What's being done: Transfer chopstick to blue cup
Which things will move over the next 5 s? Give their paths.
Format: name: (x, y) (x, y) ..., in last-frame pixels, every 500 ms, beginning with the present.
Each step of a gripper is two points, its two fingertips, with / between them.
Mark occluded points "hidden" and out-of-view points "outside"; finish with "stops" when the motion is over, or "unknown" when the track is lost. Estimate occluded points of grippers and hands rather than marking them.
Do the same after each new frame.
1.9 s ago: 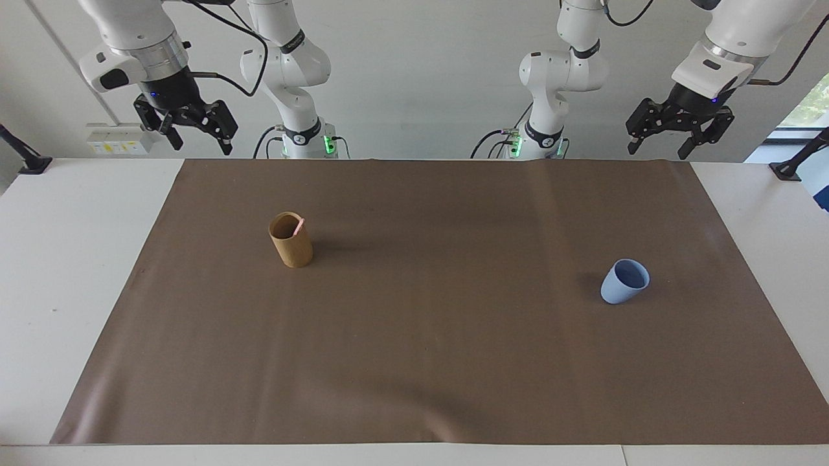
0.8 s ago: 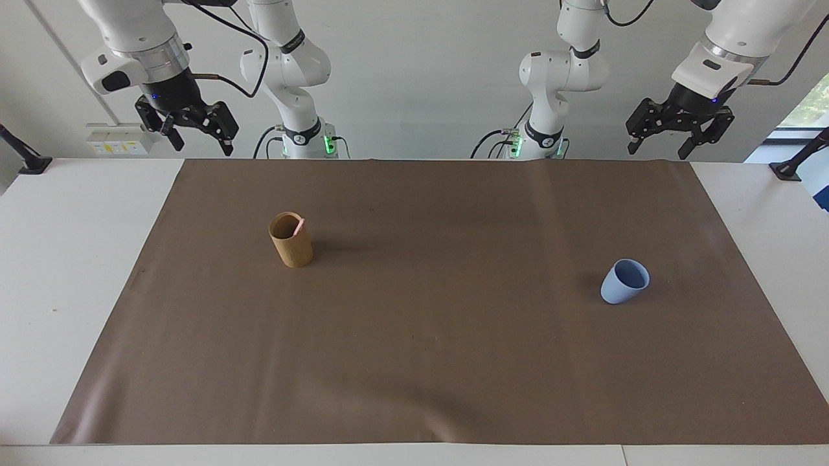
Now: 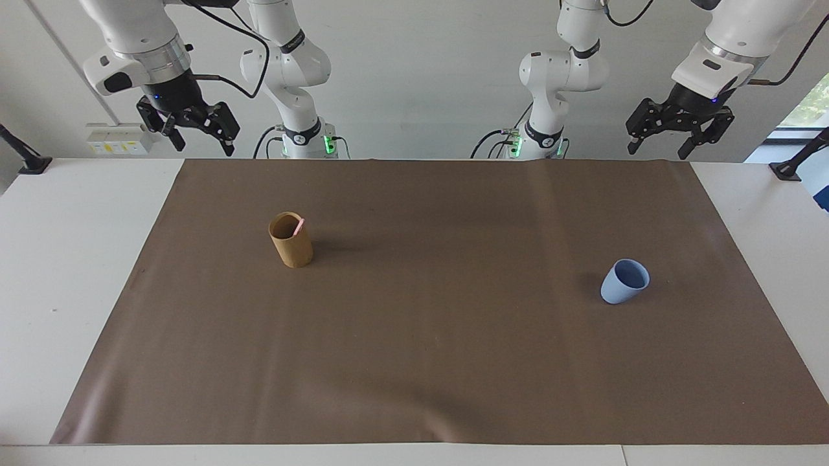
robot's right gripper: (183, 148)/(229, 153) (184, 147)/(229, 152) (185, 149)/(231, 154) (193, 162)/(239, 165) (195, 168)/(242, 171) (199, 155)/(245, 158) (191, 136)/(237, 139) stops

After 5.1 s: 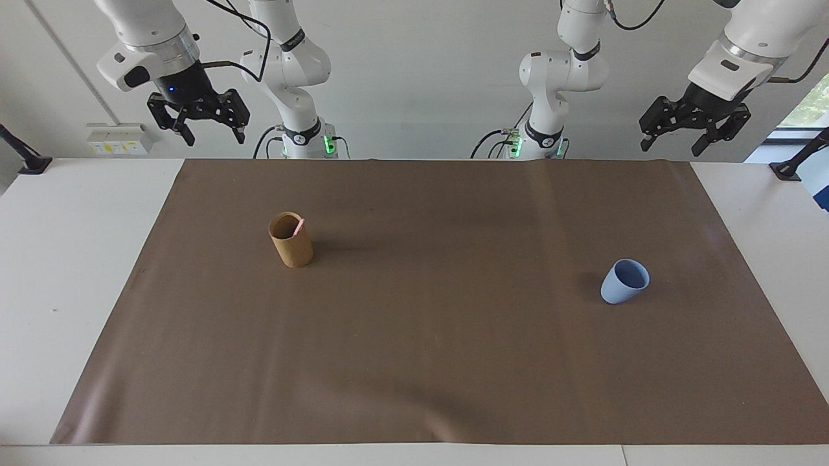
blue cup: (624, 281) (624, 281) (624, 281) (624, 281) (622, 279) (591, 269) (513, 256) (463, 244) (428, 234) (418, 236) (416, 239)
pink chopstick: (294, 236) (294, 236) (294, 236) (294, 236) (294, 236) (294, 236) (294, 236) (294, 236) (293, 234) (279, 215) (273, 189)
robot's left gripper: (647, 148)/(695, 151) (646, 197)/(691, 199) (637, 250)/(677, 250) (619, 278)/(654, 278) (633, 280)/(638, 280) (613, 271)/(615, 271) (515, 255)/(517, 255) (464, 239)/(465, 239) (434, 230)/(436, 230) (429, 237)/(431, 237) (414, 237)/(443, 238)
robot's right gripper: (194, 143)/(240, 141) (199, 146)/(245, 142) (214, 172)/(257, 153) (271, 213)/(304, 187) (285, 235)/(315, 210) (290, 239)/(318, 215) (295, 236)/(308, 225) (300, 234)/(305, 229) (300, 233)/(303, 230) (281, 218)/(284, 215) (266, 185)/(269, 182)

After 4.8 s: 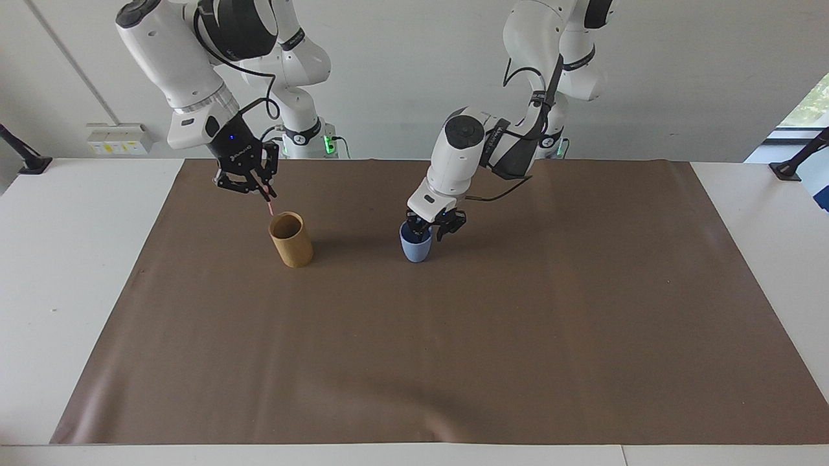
pink chopstick: (267, 195) (282, 180) (309, 171) (387, 187) (419, 217) (419, 228) (421, 239) stops
robot's left gripper: (420, 239)/(436, 239) (422, 230)/(458, 231) (516, 210)/(557, 214) (618, 169)/(666, 176) (650, 151)/(698, 156) (652, 144)/(701, 148) stops
robot's right gripper: (269, 198)/(273, 196) (261, 173)/(265, 170) (314, 166)/(318, 164) (388, 185)/(392, 182) (425, 212)/(429, 210) (424, 223)/(427, 221) (413, 228)/(434, 216) (393, 224)/(432, 208) (321, 188)/(368, 178) (281, 151)/(332, 144) (214, 123)/(265, 123)

